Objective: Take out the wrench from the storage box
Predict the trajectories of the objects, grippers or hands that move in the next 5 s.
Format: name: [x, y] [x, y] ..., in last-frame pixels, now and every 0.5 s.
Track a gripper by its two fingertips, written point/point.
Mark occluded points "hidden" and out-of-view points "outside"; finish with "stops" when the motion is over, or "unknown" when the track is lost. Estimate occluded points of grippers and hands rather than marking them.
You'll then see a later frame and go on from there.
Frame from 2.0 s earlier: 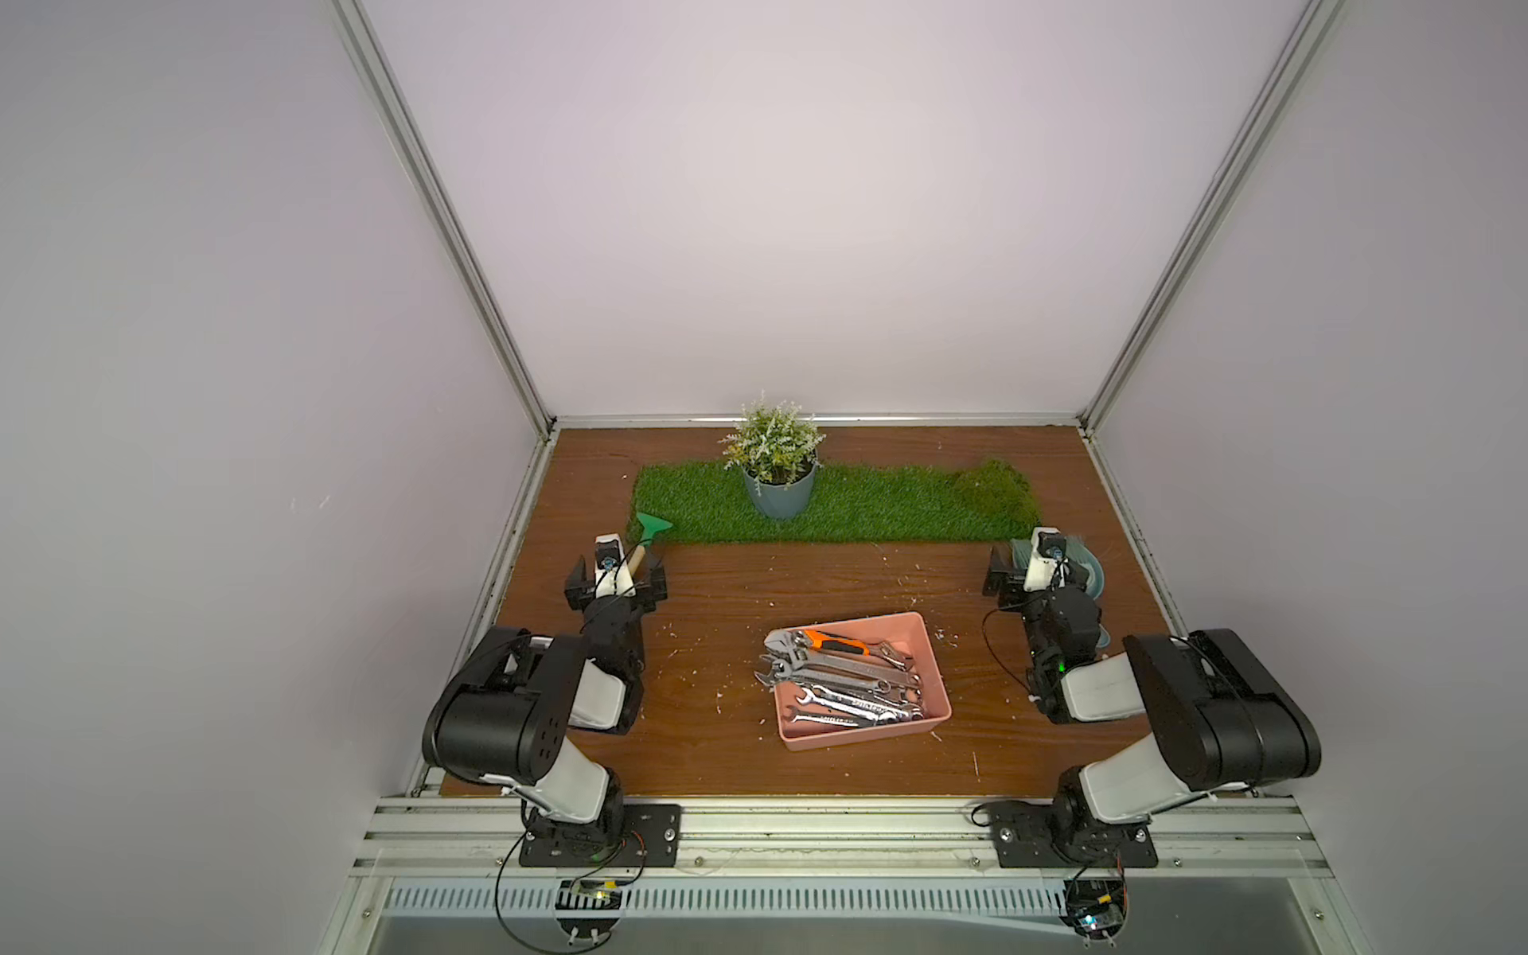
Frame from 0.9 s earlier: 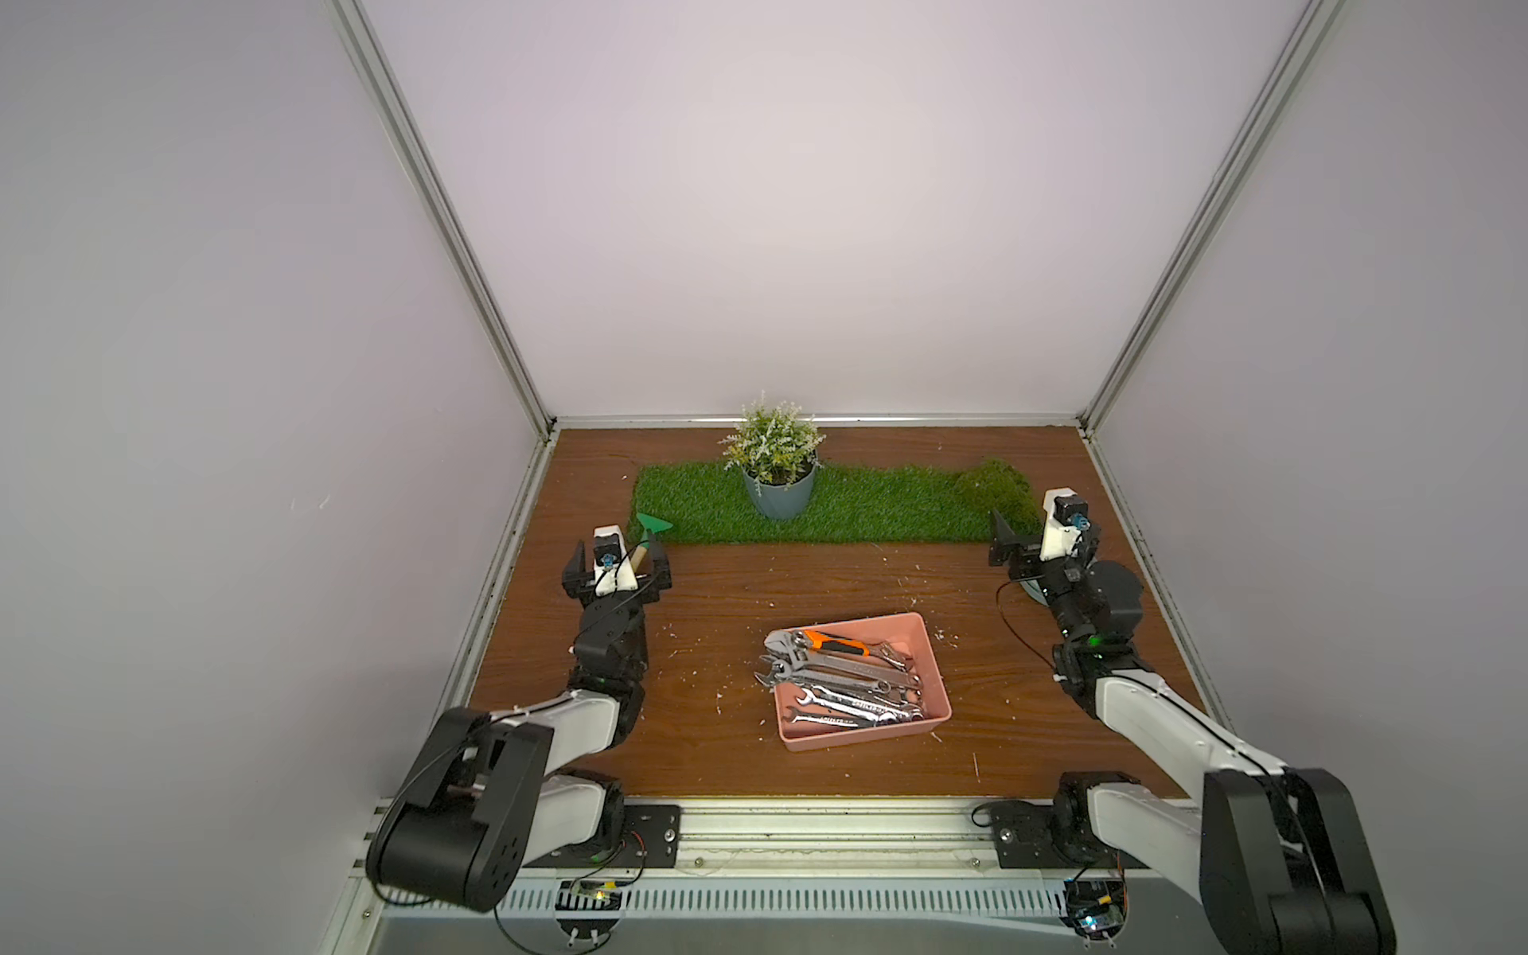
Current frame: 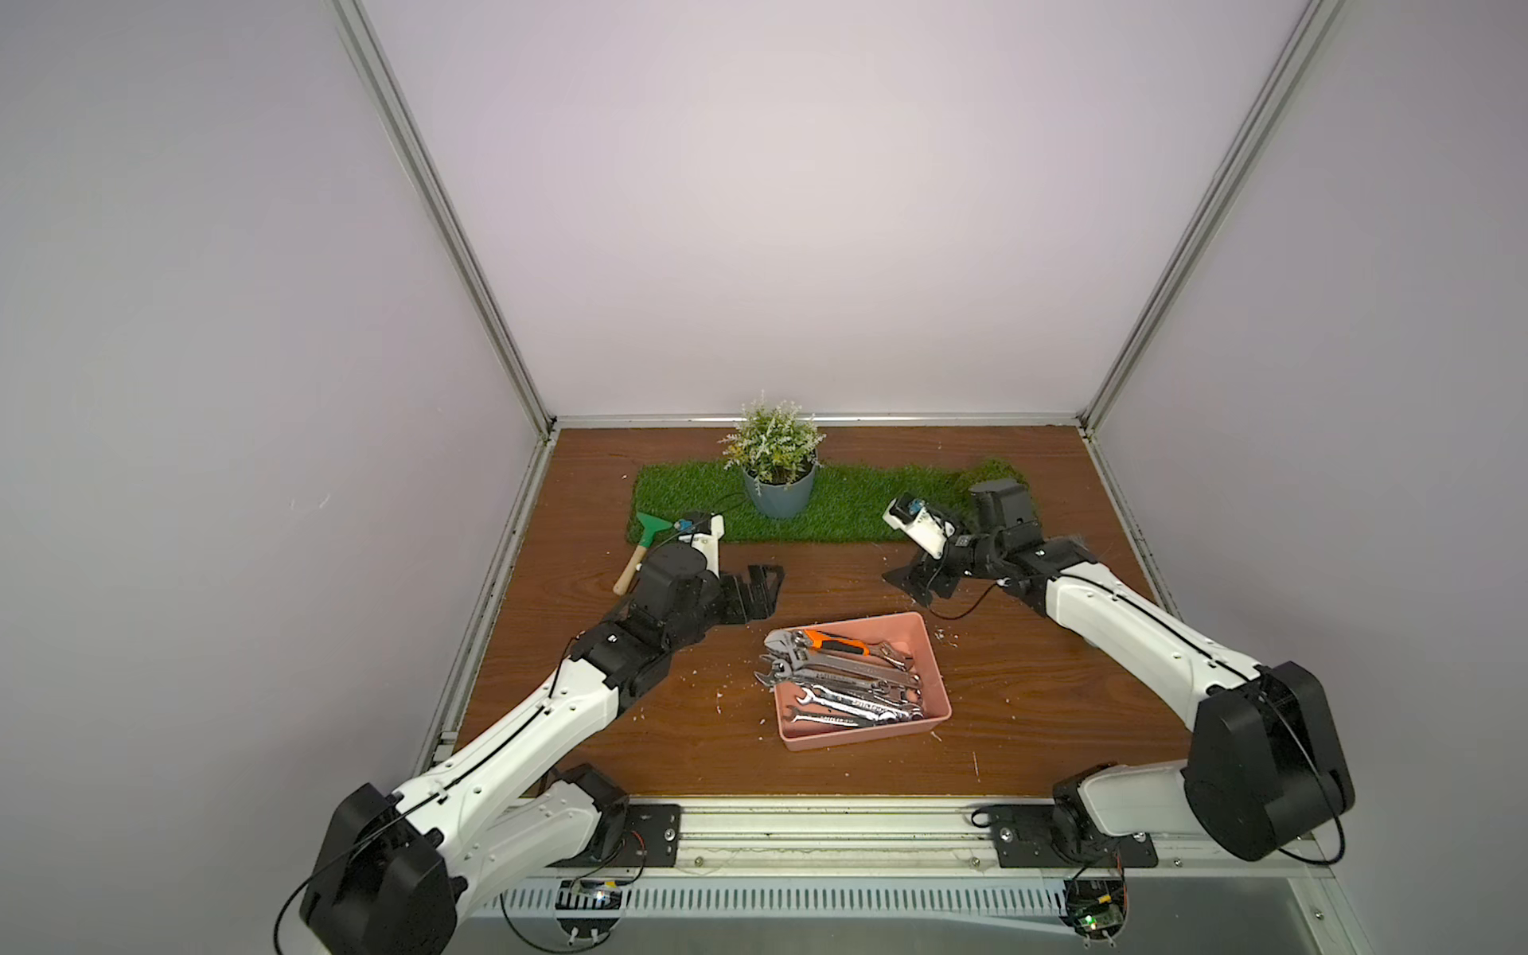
pink storage box: [859, 678] [859, 678] [859, 678] [847, 678] [838, 666] [848, 626] [838, 609] stops
medium silver combination wrench: [852, 704] [852, 704] [852, 704] [836, 701] [824, 680] [828, 630] [821, 611] stops
large silver adjustable wrench: [836, 659] [836, 659] [836, 659] [835, 657] [840, 647] [855, 606] [852, 592] stops
large silver combination wrench: [836, 680] [836, 680] [836, 680] [830, 674] [828, 659] [836, 611] [833, 594] stops
orange-handled adjustable wrench: [855, 647] [855, 647] [855, 647] [854, 648] [859, 640] [876, 611] stops
robot's left gripper: [728, 574]/[780, 570] [735, 584]/[787, 579] [732, 586]/[785, 582] [727, 589]/[781, 585] [727, 584]/[782, 579] [737, 572]/[791, 567] [747, 557]/[800, 556] [761, 554]/[807, 557] [784, 560]/[827, 564] [812, 563]/[848, 570] [814, 567]/[843, 573]
robot's right gripper: [881, 575]/[907, 529] [854, 623]/[864, 580] [853, 628]/[855, 612] [856, 632]/[857, 627] [873, 629]/[875, 626] [890, 619]/[893, 619] [884, 614]/[887, 614] [884, 604]/[887, 605] [884, 575]/[904, 577] [903, 556]/[939, 558] [901, 572]/[940, 573]

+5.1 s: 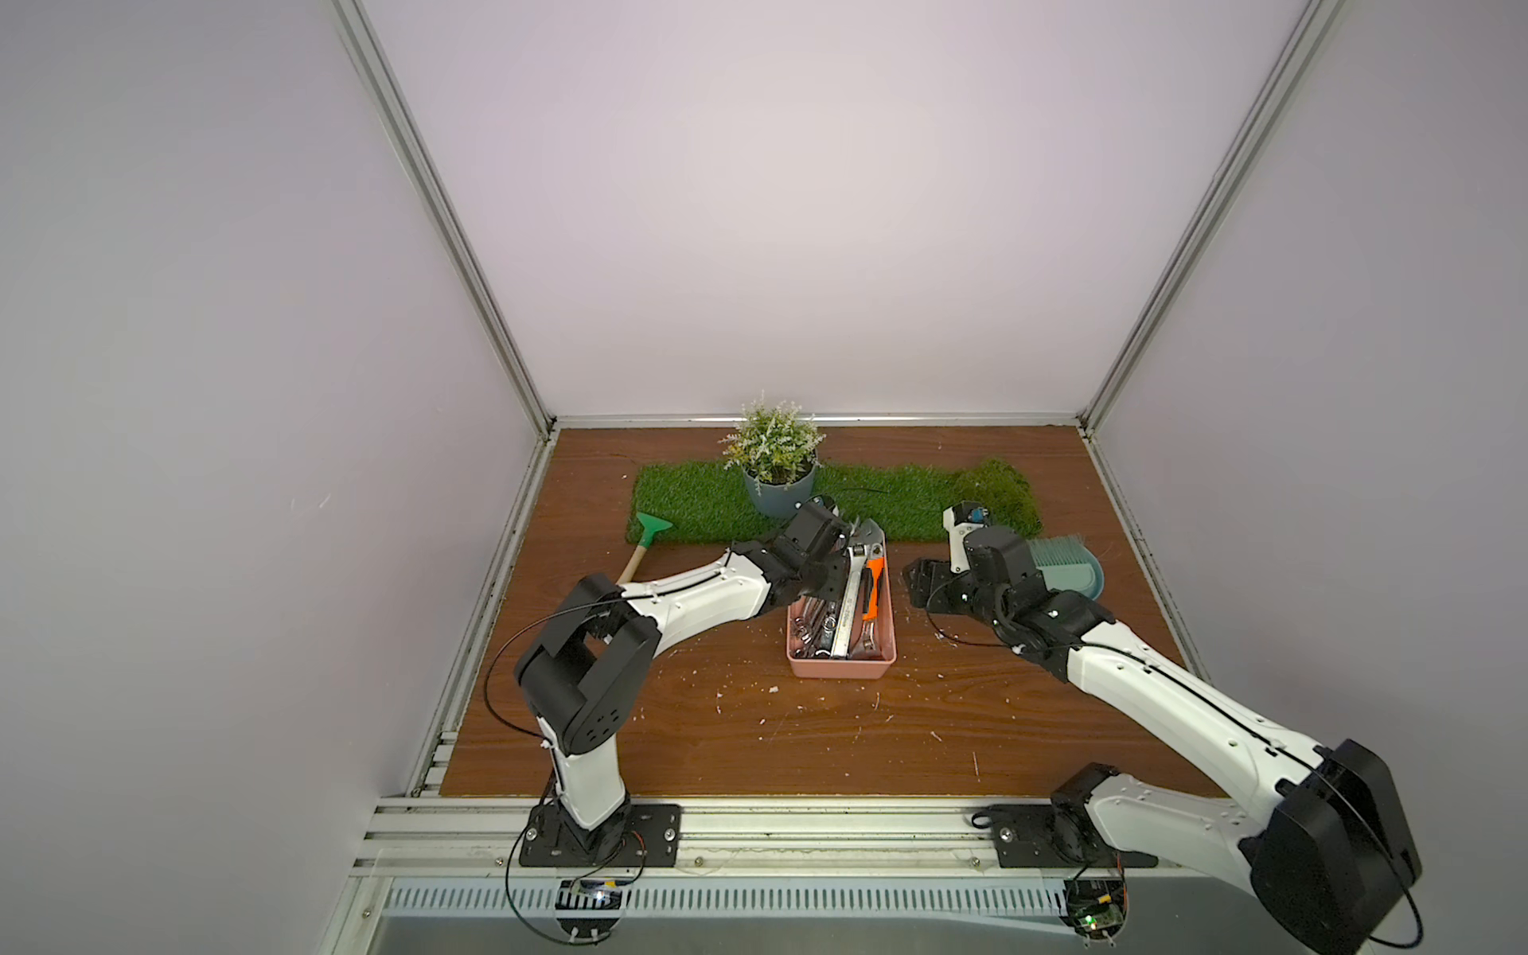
medium silver combination wrench: [826, 604] [826, 604] [826, 604] [826, 604] [826, 604] [825, 603] [824, 599] [826, 593] [828, 586] [830, 542] [799, 542]
robot's left gripper: [817, 567]/[845, 574] [827, 572]/[841, 575] [833, 573]/[840, 574] [840, 572]/[844, 573] [834, 571]/[837, 572] [829, 570]/[832, 571] [829, 569]/[831, 570] [829, 569]/[832, 569] [835, 563]/[837, 563] [838, 525]/[840, 526] [818, 534]/[820, 535]

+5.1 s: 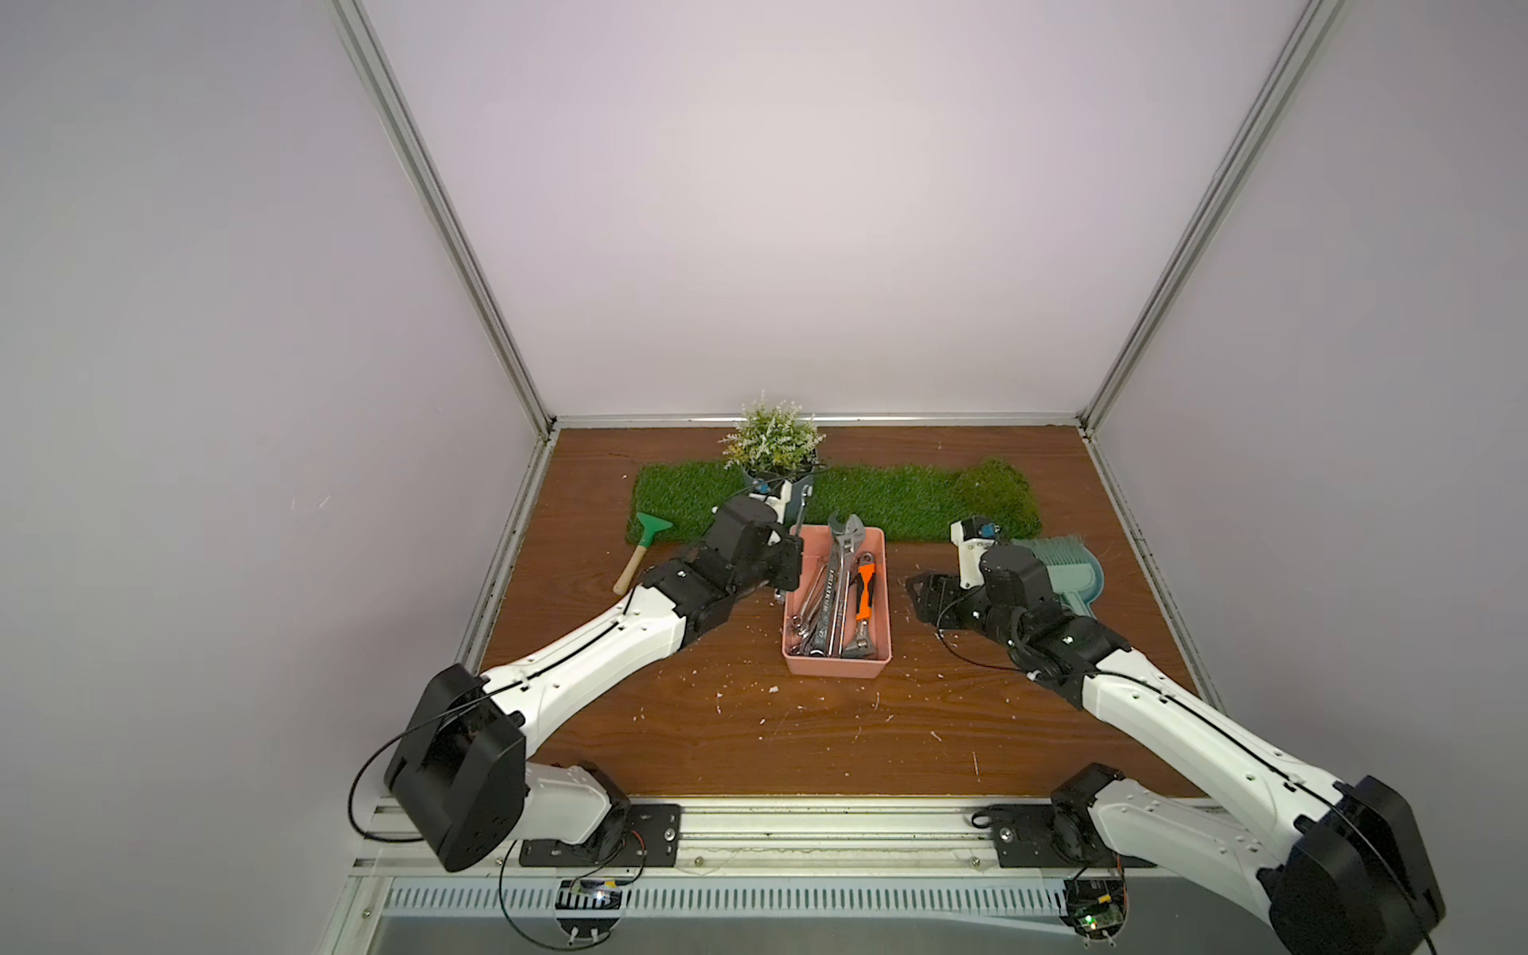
medium silver combination wrench: [793, 542] [753, 597] [742, 624] stops
large silver adjustable wrench: [843, 583] [843, 583] [843, 583] [843, 583] [843, 583] [843, 583] [843, 583] [842, 583] [832, 579] [776, 584] [712, 611]
robot's left gripper: [795, 541]/[798, 541] [734, 609]/[737, 608] [743, 626]/[748, 626] [732, 621]/[749, 618] [739, 581]/[779, 581] [809, 585]/[853, 593] [836, 583]/[863, 589] [848, 592]/[852, 593] [851, 570]/[855, 570] [774, 578]/[778, 579] [715, 622]/[719, 621]
robot's right gripper: [904, 582]/[940, 584] [904, 584]/[941, 585] [904, 583]/[944, 584] [902, 583]/[948, 583] [900, 582]/[951, 582] [913, 578]/[966, 580] [926, 573]/[980, 578] stops

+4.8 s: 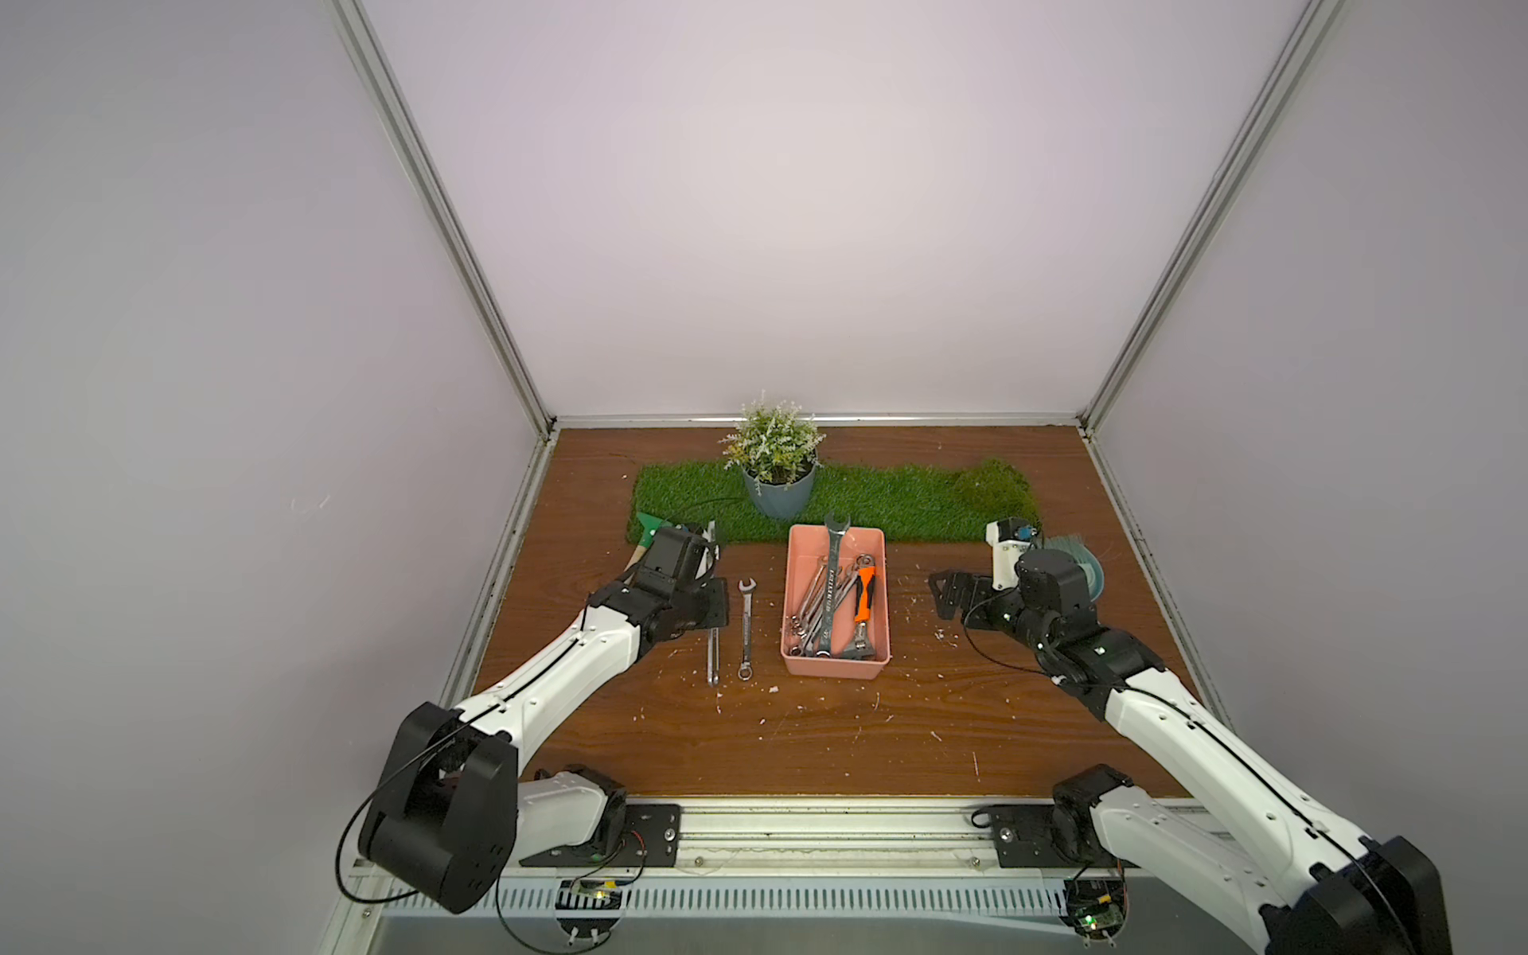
robot's left gripper: [721, 601]/[724, 601] [718, 628]/[722, 628] [709, 618]/[729, 617] [709, 608]/[730, 608] [705, 607]/[726, 609] [701, 611]/[719, 614] [727, 580]/[757, 582] [819, 573]/[850, 581] [822, 588]/[841, 593] [835, 589]/[845, 591] [839, 561]/[850, 563]

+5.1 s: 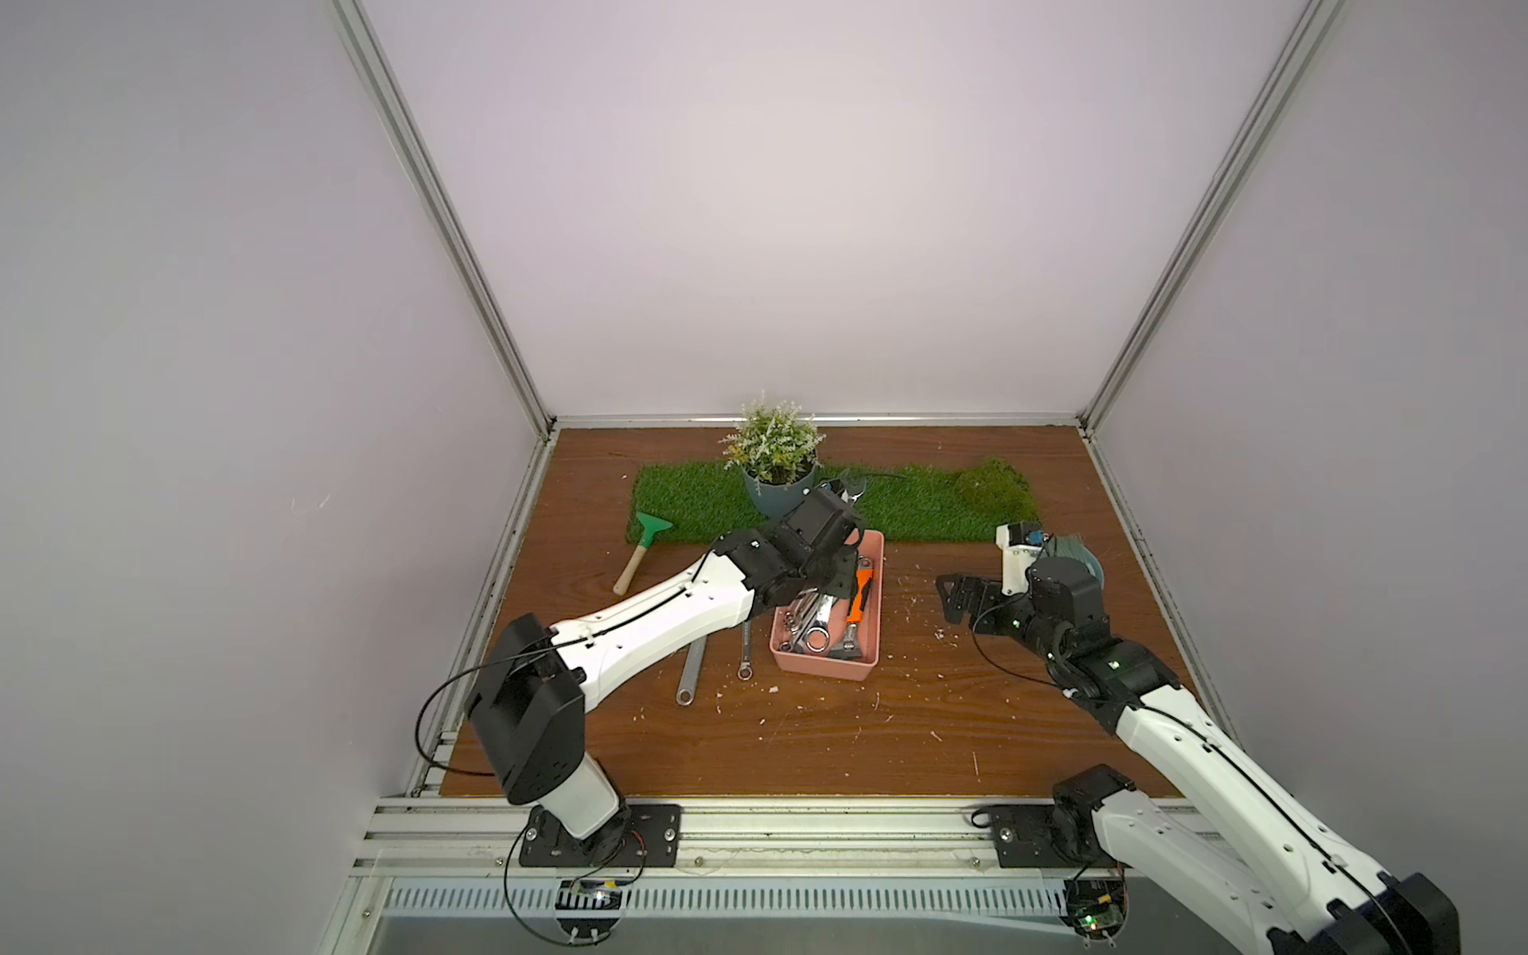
large silver combination wrench: [833, 563] [695, 606] [668, 625] stops
robot's left gripper: [832, 559]/[843, 561] [693, 596]/[705, 597] [659, 618]/[670, 618] [663, 628]/[673, 629] [663, 626]/[677, 627] [662, 626]/[680, 627] [660, 613]/[688, 614] [728, 568]/[760, 573] [795, 575]/[824, 586] [805, 575]/[824, 585] [805, 586]/[823, 596]

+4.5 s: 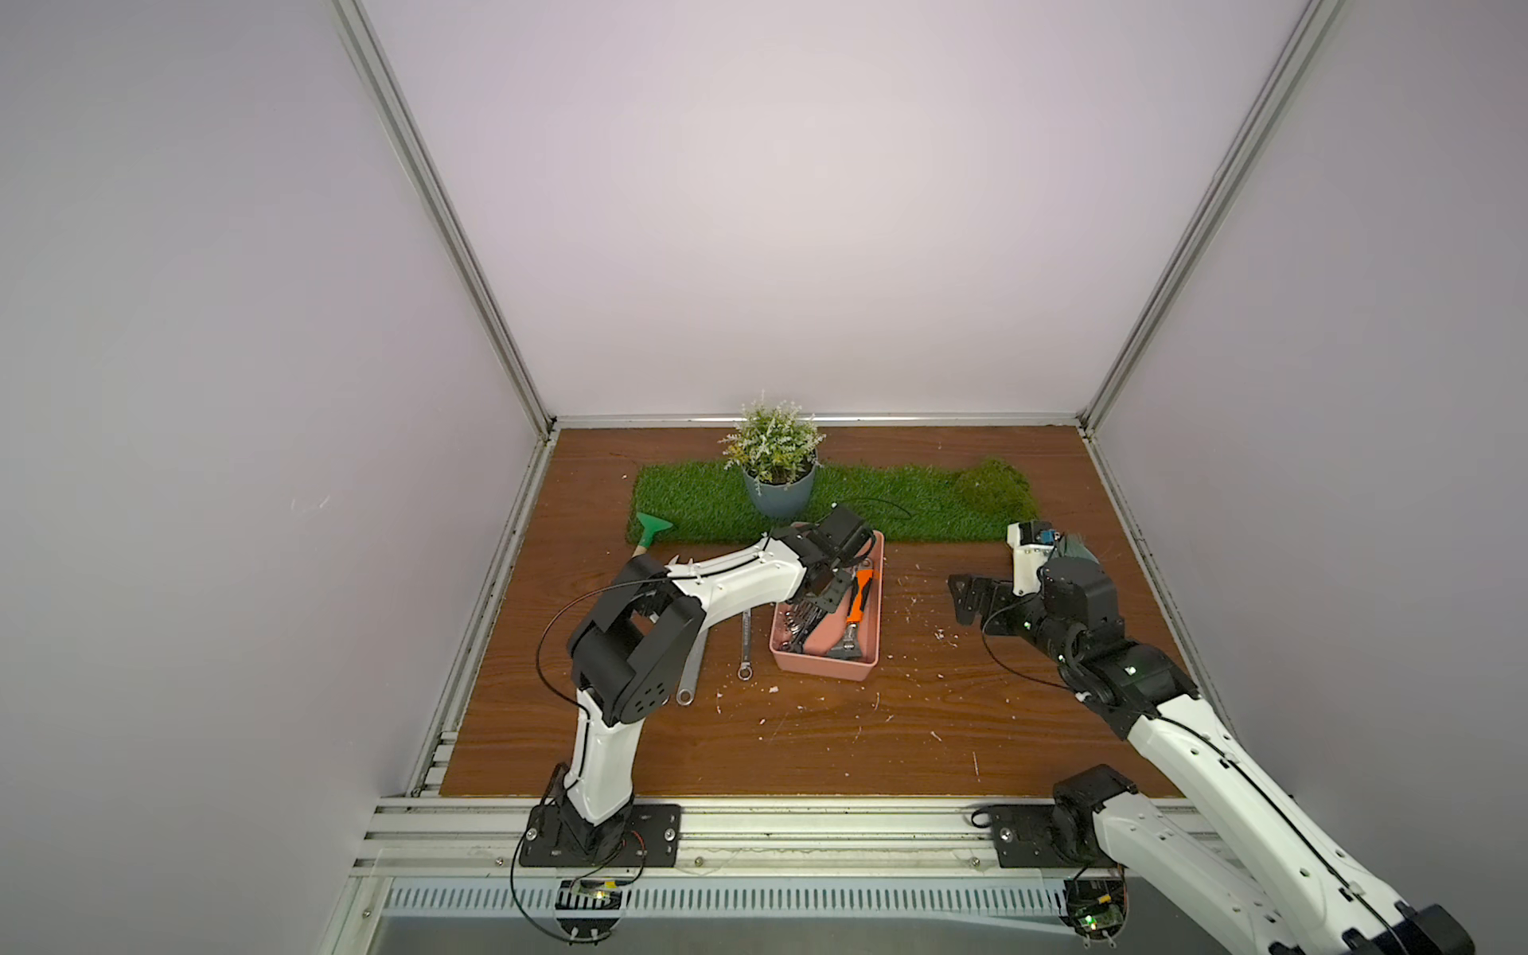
robot's left gripper: [805, 576]/[824, 586] [807, 587]/[825, 597] [818, 598]/[830, 603] stops

